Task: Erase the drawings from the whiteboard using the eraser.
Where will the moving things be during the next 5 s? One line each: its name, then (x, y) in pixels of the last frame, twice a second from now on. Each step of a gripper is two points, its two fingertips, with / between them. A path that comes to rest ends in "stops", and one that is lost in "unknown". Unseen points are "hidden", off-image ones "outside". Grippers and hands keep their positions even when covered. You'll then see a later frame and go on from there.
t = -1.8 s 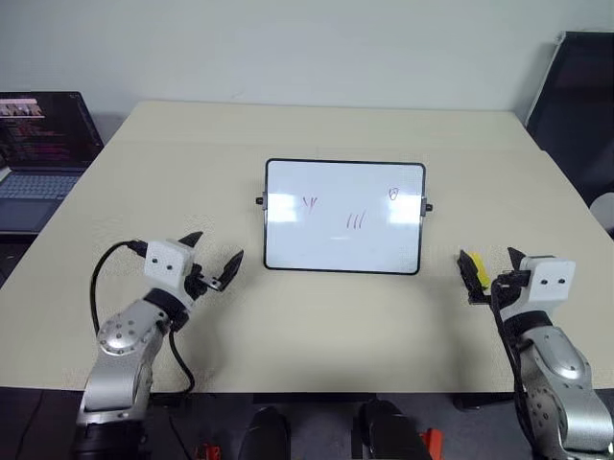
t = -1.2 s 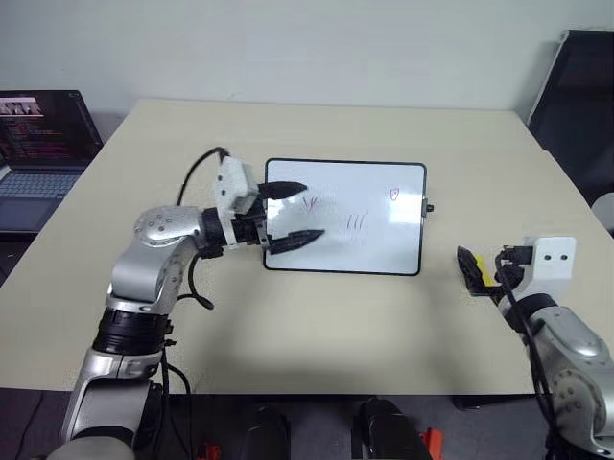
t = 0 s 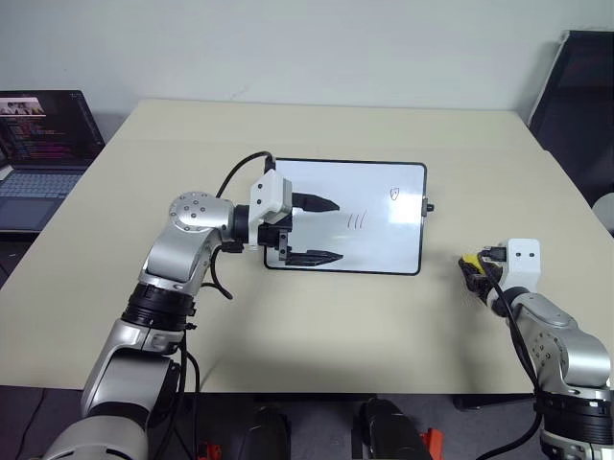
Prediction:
yellow and black eraser: (475, 272) (445, 239) (409, 196) (401, 206) (403, 204) (400, 197) (394, 205) (383, 248) (370, 233) (356, 211) (357, 242)
left gripper: (340, 208)/(343, 256) (333, 201)/(343, 244) (325, 192)/(344, 230) (330, 198)/(348, 237) (325, 203)/(344, 241) (312, 210)/(333, 246) (289, 214)/(310, 246) (261, 213)/(286, 243) (260, 214)/(286, 245) (258, 217)/(283, 247) (259, 231)/(282, 264)
right gripper: (459, 260)/(488, 257) (428, 232)/(451, 225) (388, 195)/(408, 184) (388, 209)/(405, 196) (390, 207)/(406, 195) (387, 200)/(404, 188) (377, 206)/(396, 194) (363, 249)/(383, 237) (350, 234)/(369, 222) (337, 213)/(354, 199) (343, 247)/(358, 233)

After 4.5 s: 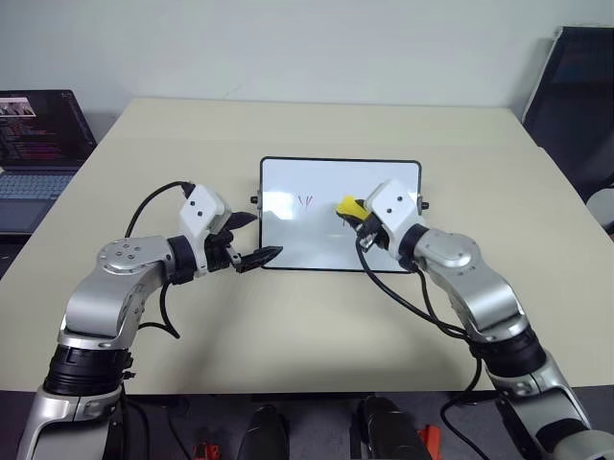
yellow and black eraser: (356, 211) (357, 242) (361, 239) (372, 215) (360, 204) (349, 227) (350, 233) (346, 223) (347, 230) (339, 241) (324, 226)
left gripper: (258, 217)/(283, 247) (259, 231)/(282, 264) (260, 233)/(282, 265) (260, 234)/(283, 267) (259, 238)/(282, 270) (259, 240)/(283, 272) (261, 240)/(284, 272) (253, 234)/(276, 264) (238, 228)/(265, 256) (227, 228)/(257, 254) (224, 210)/(256, 236)
right gripper: (337, 213)/(354, 199) (343, 247)/(358, 233) (349, 244)/(363, 230) (360, 219)/(374, 205) (350, 209)/(364, 195) (340, 232)/(353, 218) (341, 239)/(353, 224) (331, 225)/(347, 212) (325, 232)/(344, 218) (316, 242)/(334, 227) (300, 228)/(319, 214)

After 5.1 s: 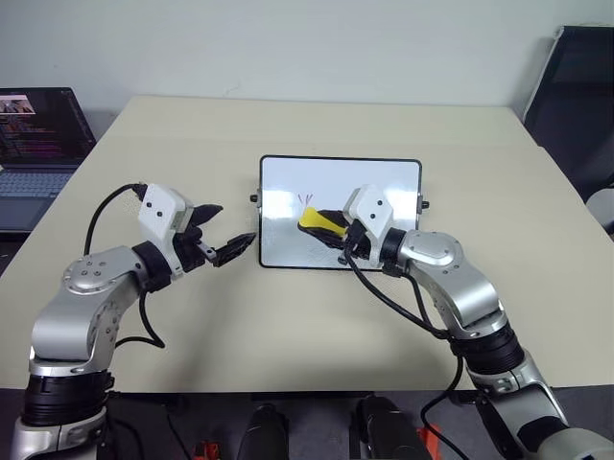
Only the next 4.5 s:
yellow and black eraser: (321, 223) (309, 189) (311, 204) (314, 220) (319, 196) (345, 190) (435, 224) (473, 249) stops
left gripper: (224, 207)/(256, 233) (231, 214)/(262, 241) (234, 217)/(265, 243) (235, 218)/(265, 245) (239, 219)/(268, 246) (252, 215)/(280, 244) (311, 204)/(330, 244) (393, 216)/(399, 264) (398, 220)/(402, 269) (376, 214)/(385, 260)
right gripper: (297, 225)/(316, 211) (296, 194)/(310, 178) (301, 211)/(312, 195) (305, 227)/(314, 210) (309, 203)/(320, 186) (333, 194)/(347, 180) (415, 218)/(439, 214) (459, 242)/(482, 238) (460, 243)/(484, 240) (463, 232)/(507, 228)

